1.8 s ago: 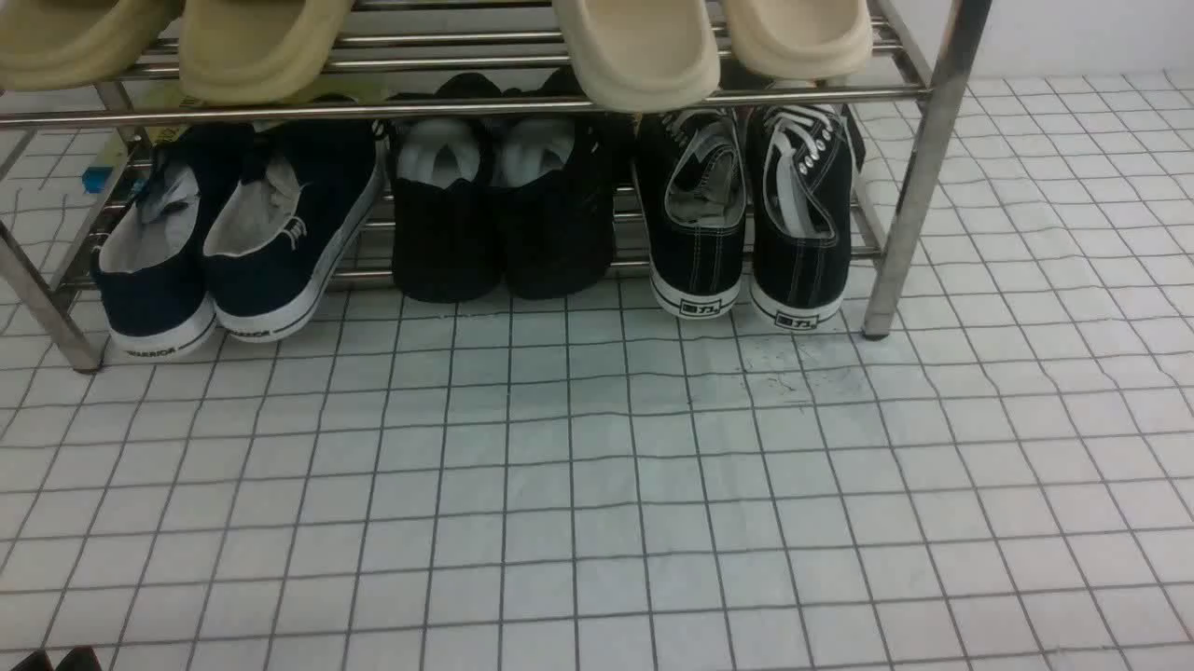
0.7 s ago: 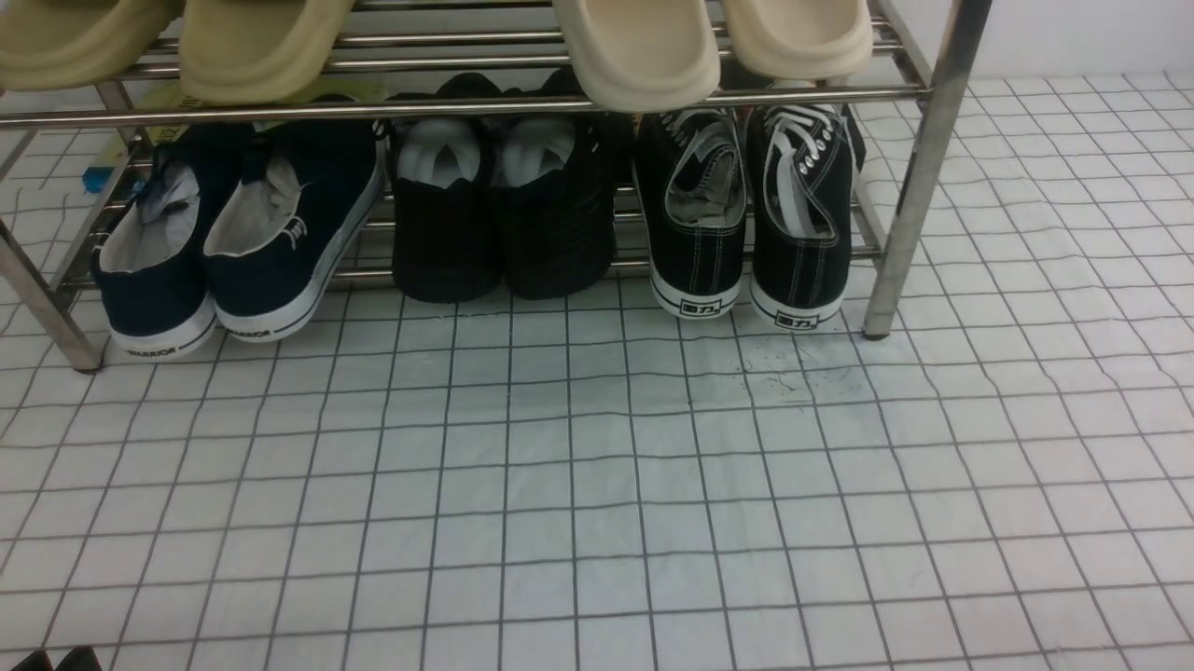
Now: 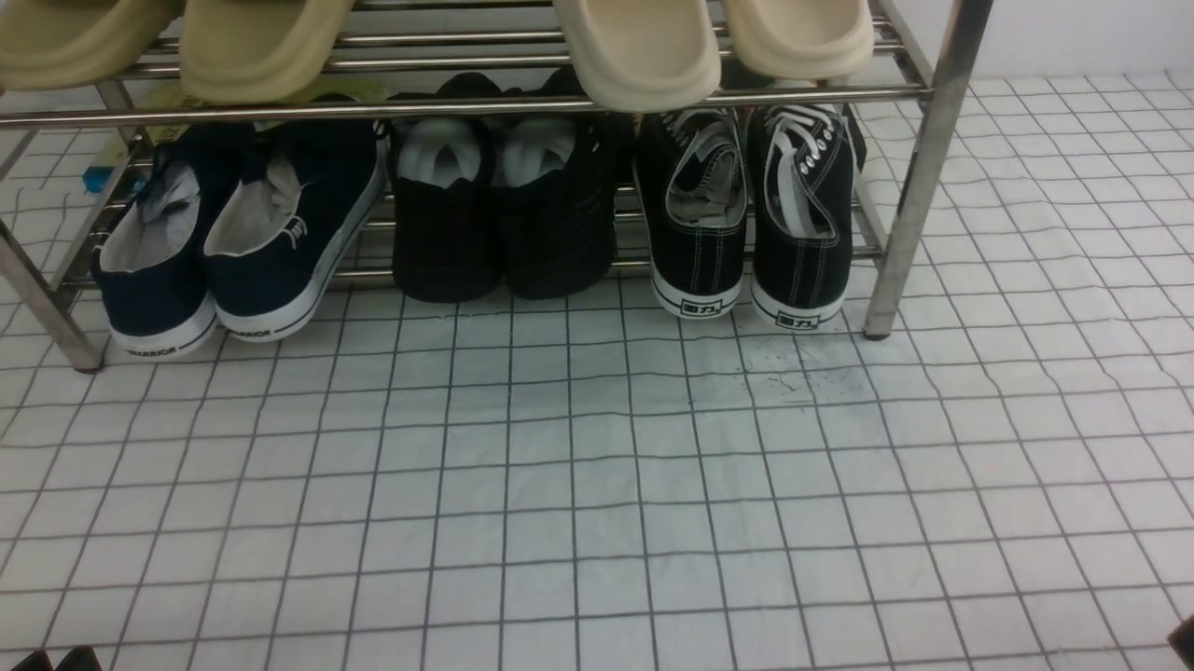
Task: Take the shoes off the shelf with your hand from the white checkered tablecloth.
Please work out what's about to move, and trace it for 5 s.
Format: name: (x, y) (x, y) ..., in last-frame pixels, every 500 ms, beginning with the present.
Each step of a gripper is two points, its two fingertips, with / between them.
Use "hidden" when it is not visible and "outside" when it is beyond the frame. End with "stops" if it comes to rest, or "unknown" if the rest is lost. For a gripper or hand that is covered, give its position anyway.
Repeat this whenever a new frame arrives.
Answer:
black canvas sneaker with white laces: (692, 201) (692, 201) (692, 201) (692, 201) (692, 201) (692, 201) (694, 207) (714, 287) (730, 370) (734, 467) (705, 477)
black canvas sneaker with white laces: (800, 207) (800, 207) (800, 207) (800, 207) (800, 207) (800, 207) (800, 207) (810, 239) (817, 265) stops
robot's right gripper: (1182, 650)/outside outside (962, 504)/(964, 504) (764, 291)/(775, 286) (666, 280)/(726, 233) (645, 263)/(705, 208) (672, 270)/(692, 249) (713, 312)/(719, 305) (723, 435)/(729, 429) (741, 523)/(746, 516) (696, 538)/(700, 530)

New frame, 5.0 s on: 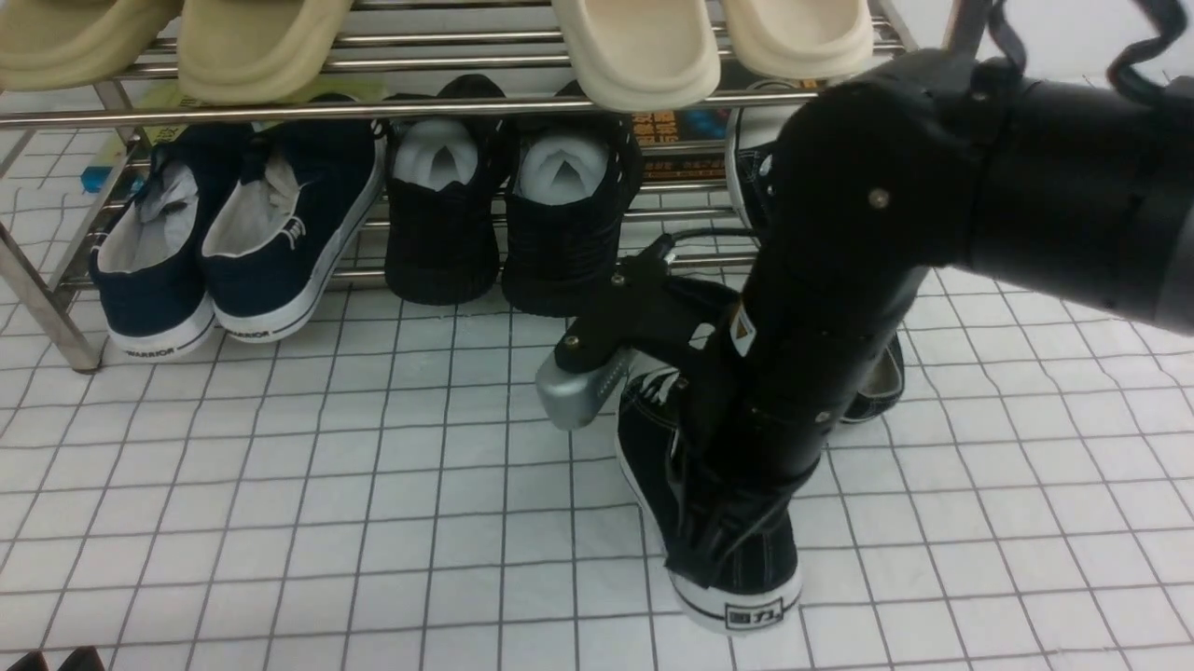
black canvas sneaker with white laces: (705, 477) (683, 516) stops
black canvas sneaker with white laces: (817, 265) (817, 265) (817, 265) (817, 265) (810, 267) (833, 394) (841, 449) (844, 487) (847, 514) stops
robot's right gripper: (696, 538)/(700, 530) (658, 579)/(697, 526) (760, 386)/(820, 349) (789, 380)/(837, 351) (805, 390)/(810, 387) (827, 466)/(830, 464) (845, 580)/(850, 578) (793, 592)/(844, 578) (889, 464)/(892, 463) outside outside

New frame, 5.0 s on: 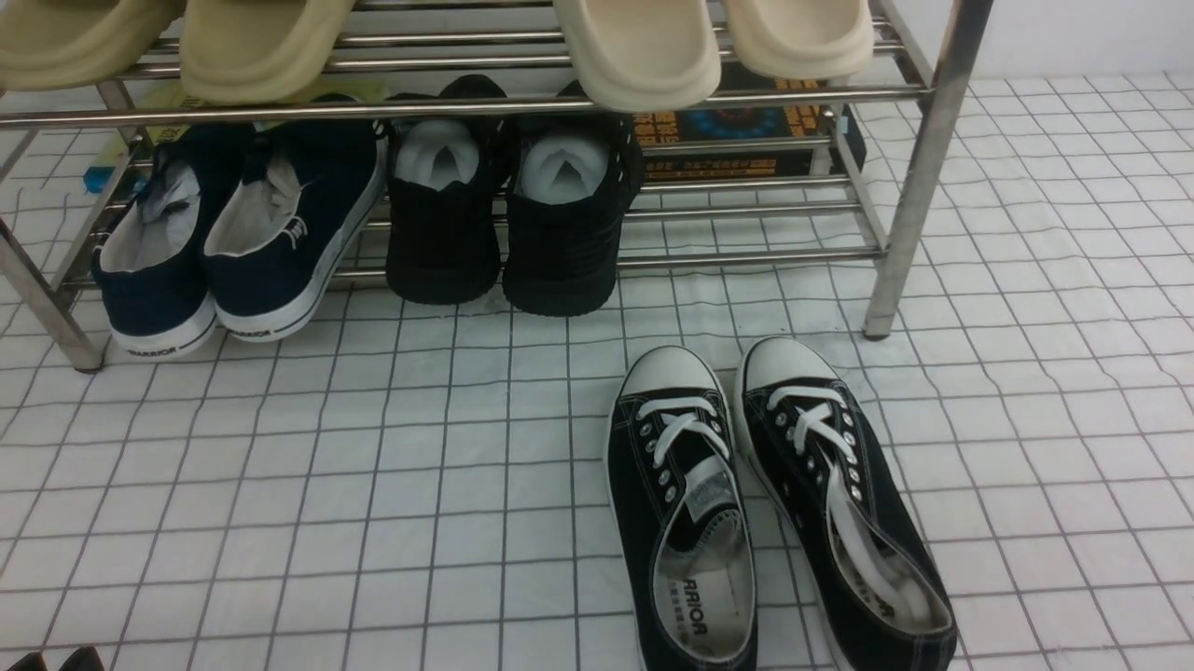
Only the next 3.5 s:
robot's right gripper: outside (1165, 615)/(1167, 612) outside outside outside outside stops

